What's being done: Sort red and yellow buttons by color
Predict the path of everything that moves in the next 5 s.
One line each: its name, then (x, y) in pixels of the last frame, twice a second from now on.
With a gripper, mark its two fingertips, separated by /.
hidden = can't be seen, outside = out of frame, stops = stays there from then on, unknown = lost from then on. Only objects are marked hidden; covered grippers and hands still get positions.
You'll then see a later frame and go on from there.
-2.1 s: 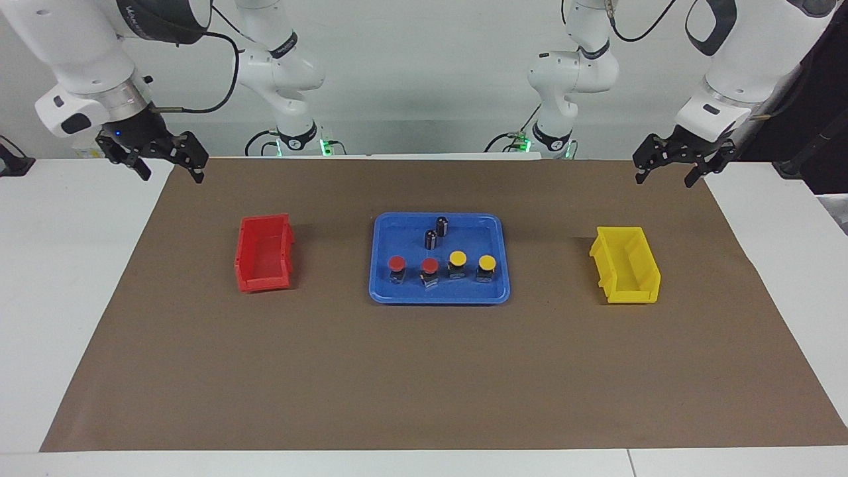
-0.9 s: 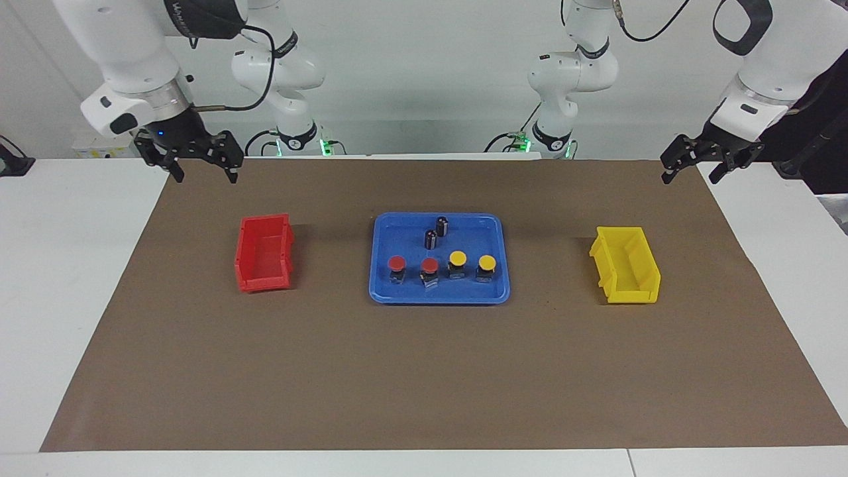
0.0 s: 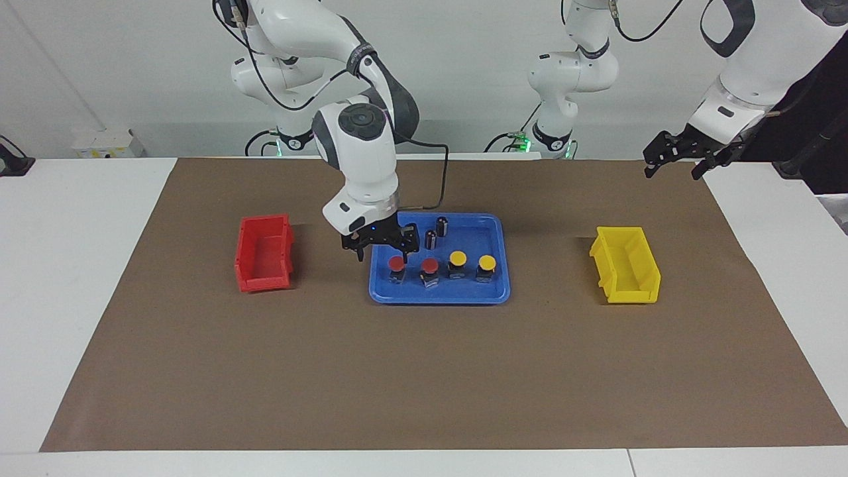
red push button: (396, 269) (396, 269) (396, 269) (385, 267) (289, 239) (257, 232) (263, 245) stops
yellow push button: (486, 268) (486, 268) (486, 268) (486, 268) (486, 268) (486, 268) (486, 268) (487, 268) (516, 263) (575, 251) (626, 254)
robot's left gripper: (651, 175)/(695, 176) (651, 174)/(695, 176) (651, 175)/(695, 176) (650, 176)/(694, 177) (563, 212)/(606, 214) (483, 260)/(513, 260) (477, 264)/(506, 264) (474, 267)/(495, 267) (491, 262)/(507, 260) (612, 252)/(629, 252) (642, 253)/(658, 253)
robot's right gripper: (362, 259)/(403, 261) (378, 263)/(412, 264) (384, 265)/(410, 266) (384, 267)/(400, 268) (267, 229)/(286, 228) (247, 229)/(265, 228) (254, 242)/(270, 240) (253, 244)/(276, 242) (238, 233)/(268, 229) (336, 237)/(373, 235) (415, 272)/(449, 273)

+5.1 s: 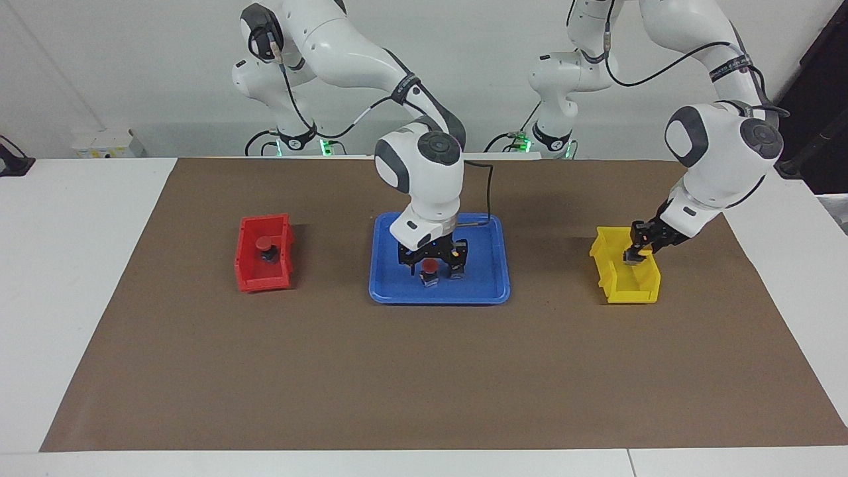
red push button: (429, 272) (429, 272) (430, 272) (403, 269) (324, 262) (261, 256) (258, 261) (265, 263) stops
yellow push button: (457, 264) (457, 264) (457, 264) (457, 264) (457, 264) (457, 264) (458, 264) (458, 264) (472, 258) (551, 262) (650, 275)
robot's left gripper: (636, 252)/(652, 252) (620, 251)/(635, 251) (617, 248)/(643, 248) (603, 227)/(642, 228) (471, 244)/(508, 241) (438, 256)/(471, 252) (447, 267)/(473, 263) (452, 269)/(467, 266) (454, 265)/(470, 262) (568, 261)/(585, 259) (656, 277)/(675, 274)
robot's right gripper: (414, 273)/(447, 274) (412, 273)/(442, 274) (414, 272)/(439, 273) (419, 273)/(435, 274) (300, 259)/(320, 259) (244, 261)/(262, 259) (248, 261)/(265, 259) (254, 263)/(272, 261) (226, 244)/(267, 239) (177, 187)/(224, 183) (153, 167)/(202, 165)

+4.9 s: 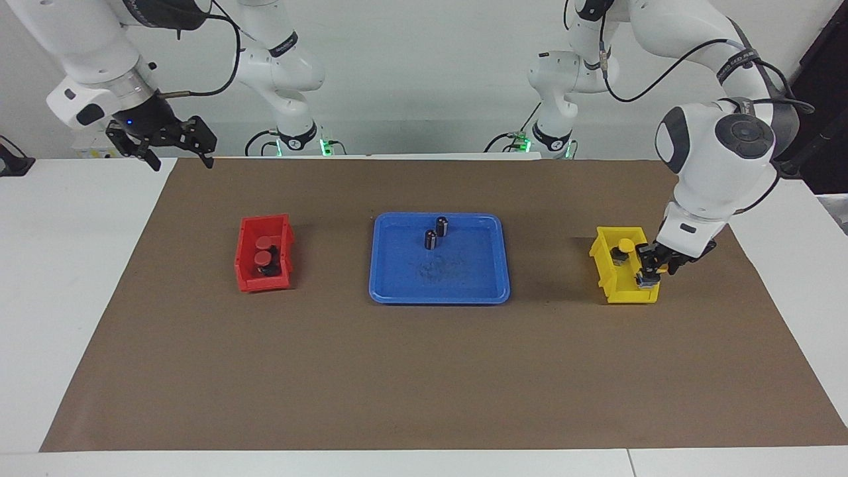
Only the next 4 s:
yellow push button: (649, 274) (652, 278) (640, 273) (633, 278) stops
robot's left gripper: (651, 275)/(669, 272) (652, 280)/(670, 277) (639, 274)/(656, 272) (631, 279)/(648, 278) (628, 280)/(651, 278) (633, 273)/(667, 269) (624, 233)/(668, 232) (640, 194)/(686, 193) (643, 189)/(689, 190)

